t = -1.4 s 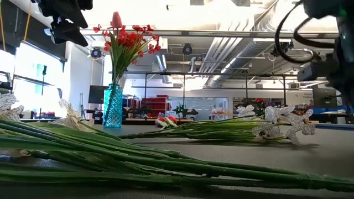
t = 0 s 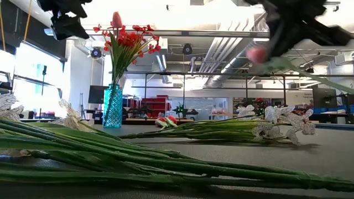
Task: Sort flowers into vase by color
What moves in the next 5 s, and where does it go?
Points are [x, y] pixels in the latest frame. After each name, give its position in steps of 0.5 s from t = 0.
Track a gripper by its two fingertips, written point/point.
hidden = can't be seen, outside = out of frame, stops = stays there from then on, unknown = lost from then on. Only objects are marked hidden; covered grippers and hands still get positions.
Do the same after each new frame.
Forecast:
pink tulip: [303, 72] [248, 56] [192, 40] [156, 27] [149, 20] [146, 20] [138, 19] [130, 19] [132, 19] [132, 19] [135, 19]
left gripper: [87, 17]/[89, 38] outside outside outside outside outside [112, 11]/[118, 3] [108, 7]/[114, 2] [110, 6]/[114, 4] [115, 8]/[119, 8] [116, 9]/[120, 8]

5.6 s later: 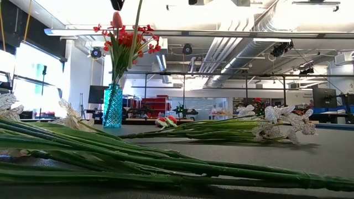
pink tulip: [137, 20] [137, 20] [137, 20] [137, 20] [135, 20] [131, 19] [132, 18] [112, 14] [94, 30] [99, 38] [104, 46]
left gripper: [116, 11]/[121, 10] [116, 11]/[121, 10] [116, 11]/[121, 10] [116, 11]/[121, 10] [115, 11]/[120, 11] [114, 12]/[119, 12] [110, 11]/[114, 11] outside [93, 8]/[93, 11] [98, 16]/[98, 18] [103, 24]/[103, 26]
right gripper: outside outside outside outside outside outside outside [166, 0]/[168, 2] [164, 0]/[167, 7] [163, 2]/[168, 11] [163, 3]/[168, 14]

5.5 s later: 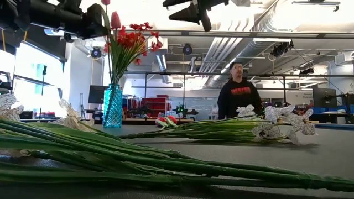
left gripper: [108, 32]/[108, 34] [112, 44]/[111, 47] [108, 58]/[102, 62] [102, 67]/[96, 73] [88, 62]/[89, 74] [86, 49]/[94, 63] [113, 48]/[120, 69] [161, 43]/[164, 67] [176, 49]/[178, 75] [180, 66]/[179, 86] [192, 105]/[186, 121]
right gripper: [163, 5]/[169, 18] [164, 9]/[170, 22] [170, 24]/[177, 35] [192, 55]/[204, 64] [200, 75]/[217, 85] [185, 62]/[204, 77] [213, 53]/[228, 77] [278, 50]/[301, 72] [303, 53]/[317, 77] [309, 55]/[321, 80] [297, 31]/[304, 57]

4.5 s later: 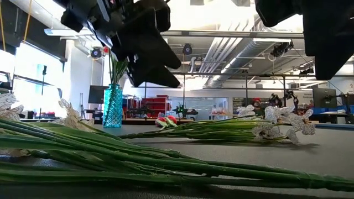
white flower bunch with green stems: [235, 128] [235, 128] [235, 128] [235, 128] [234, 128] [230, 128] [218, 108] [211, 57] hidden hidden hidden
left gripper: [180, 66]/[179, 86] [192, 105]/[186, 121] [201, 117]/[192, 129] [209, 117]/[198, 122] [208, 133]/[198, 135] [205, 135]/[199, 136] [202, 113]/[198, 114] [200, 65]/[196, 67] outside outside outside
right gripper: [309, 55]/[321, 80] [297, 31]/[304, 57] [268, 10]/[278, 37] [263, 3]/[274, 32] [262, 4]/[271, 32] [262, 5]/[270, 33] [260, 9]/[268, 34] [268, 9]/[276, 29] outside [220, 0]/[226, 1] [211, 0]/[220, 3]

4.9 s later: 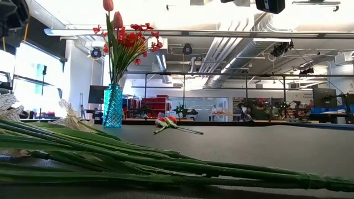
white flower bunch with green stems: [116, 156] [116, 156] [116, 156] [116, 156] [116, 155] [113, 153] [110, 150] [109, 127] [142, 40] [185, 2] hidden
right gripper: [213, 0]/[221, 2] [205, 0]/[215, 7] [196, 4]/[208, 20] [182, 16]/[194, 40] [149, 56]/[160, 84] [127, 87]/[139, 107] [104, 119]/[117, 131] [94, 123]/[106, 127] [119, 56]/[124, 60] outside outside

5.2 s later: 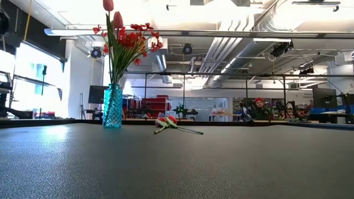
right gripper: outside outside outside outside outside outside outside [190, 0]/[201, 4] [190, 0]/[202, 8] [187, 2]/[199, 14] [184, 3]/[196, 20]

